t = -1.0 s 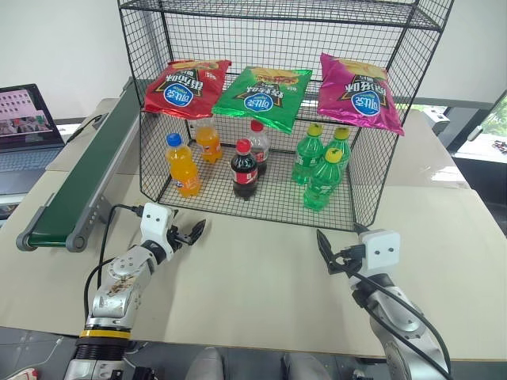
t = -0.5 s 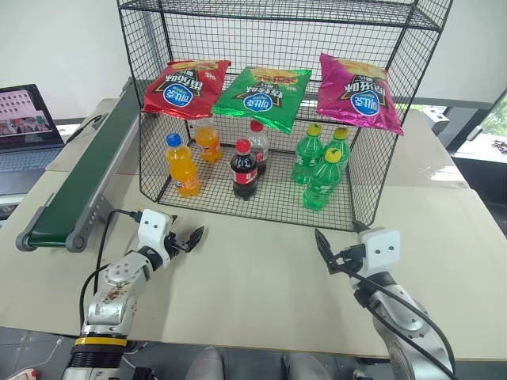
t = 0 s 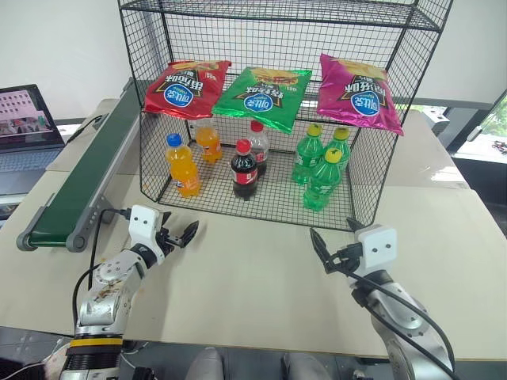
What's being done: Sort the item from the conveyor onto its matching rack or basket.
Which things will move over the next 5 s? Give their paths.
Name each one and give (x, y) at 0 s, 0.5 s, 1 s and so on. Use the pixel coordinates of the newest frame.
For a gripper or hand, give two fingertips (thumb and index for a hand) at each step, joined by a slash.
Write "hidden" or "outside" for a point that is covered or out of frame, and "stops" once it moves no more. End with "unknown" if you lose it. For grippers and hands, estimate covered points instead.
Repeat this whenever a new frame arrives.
red chip bag: (187, 88) (189, 89) (59, 104) (117, 63) (120, 97) (107, 116) (93, 136) (75, 166) (57, 198) (38, 230) (38, 225)
left gripper: (199, 221)/(171, 212) (204, 214)/(176, 206) (204, 215)/(177, 206) (203, 214)/(175, 204) (198, 222)/(172, 213) (114, 234)/(98, 226) (30, 247)/(24, 240) (19, 252)/(14, 244) (19, 248)/(14, 239) (19, 244)/(14, 234) (6, 239)/(2, 229)
right gripper: (311, 227)/(347, 218) (308, 231)/(345, 221) (309, 233)/(345, 223) (307, 234)/(344, 225) (304, 235)/(340, 223) (268, 235)/(289, 205) (232, 234)/(238, 187) (229, 238)/(231, 185) (228, 238)/(229, 180) (227, 238)/(226, 176) (224, 231)/(227, 171)
human hand: outside (183, 87)/(193, 142) (19, 71)/(42, 92) (109, 56)/(114, 69) (112, 100)/(115, 117) outside outside outside outside outside outside

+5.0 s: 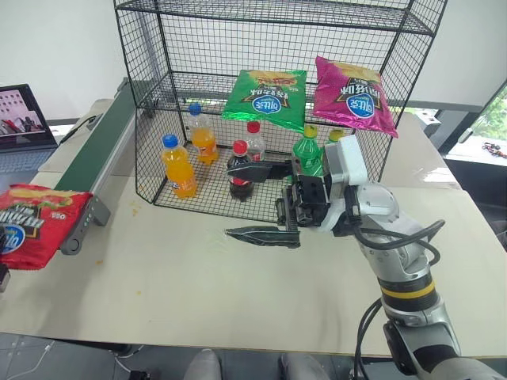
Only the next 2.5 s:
red chip bag: (38, 225) (133, 107) (181, 70) (191, 78) (193, 77) (195, 77)
left gripper: (6, 239)/(2, 229) (122, 101)/(124, 93) (177, 66)/(179, 58) (178, 82)/(163, 70) (172, 81)/(173, 51) (160, 155)/(162, 146)
right gripper: (224, 231)/(227, 171) (246, 179)/(270, 135) (257, 138)/(298, 98) (262, 136)/(307, 98) (262, 137)/(307, 98) (273, 209)/(303, 180)

